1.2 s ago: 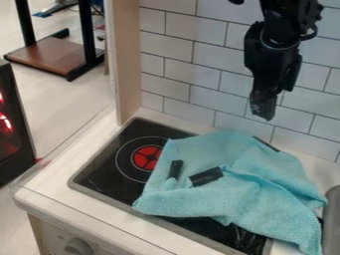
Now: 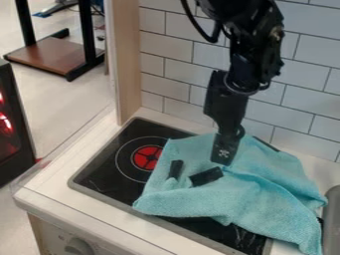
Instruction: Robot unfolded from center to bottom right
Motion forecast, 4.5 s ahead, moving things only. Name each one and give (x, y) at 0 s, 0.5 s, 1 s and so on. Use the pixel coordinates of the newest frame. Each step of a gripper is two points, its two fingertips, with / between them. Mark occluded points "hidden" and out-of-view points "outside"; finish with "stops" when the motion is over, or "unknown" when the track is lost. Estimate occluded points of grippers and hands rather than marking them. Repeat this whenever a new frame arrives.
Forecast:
light blue cloth: (236, 186) (236, 186) (237, 186) (238, 184) (238, 184) (235, 180) (232, 186) (228, 197) (227, 201) (227, 201)
black robot gripper: (220, 164)/(231, 147) (218, 177)/(229, 160) (218, 183)/(228, 166) (219, 182)/(226, 170) (219, 180)/(223, 174) (213, 160)/(216, 154) (198, 191)/(202, 184) (185, 251)/(190, 245) (189, 253)/(196, 253) (191, 253)/(203, 248)

